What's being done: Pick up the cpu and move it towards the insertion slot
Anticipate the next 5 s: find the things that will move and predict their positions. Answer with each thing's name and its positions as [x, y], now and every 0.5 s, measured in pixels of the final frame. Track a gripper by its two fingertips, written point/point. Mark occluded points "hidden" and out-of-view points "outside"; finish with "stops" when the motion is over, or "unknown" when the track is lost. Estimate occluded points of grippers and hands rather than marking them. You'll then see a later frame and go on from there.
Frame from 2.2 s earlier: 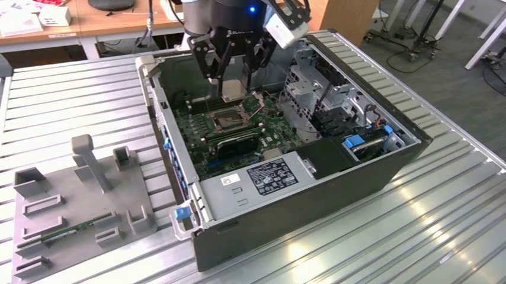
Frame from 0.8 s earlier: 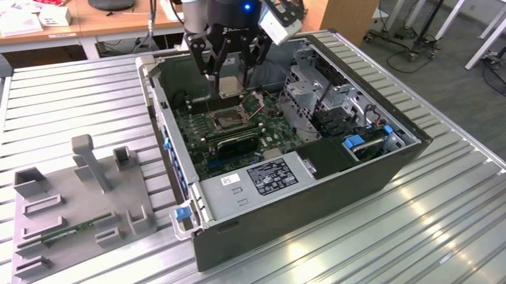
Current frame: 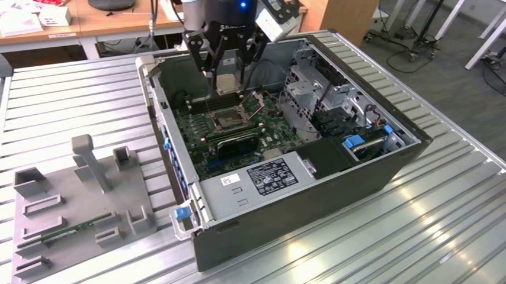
square silver CPU chip: [227, 84] [226, 82] [224, 80] [224, 79] [223, 79] [222, 78] [222, 77] stops
gripper: [265, 118]/[245, 123] [263, 116]/[243, 121] [261, 114]/[242, 119] [260, 112]/[241, 117] [260, 112]/[240, 117] [259, 111]/[240, 117] [259, 111]/[239, 116] [258, 109]/[238, 115] stops

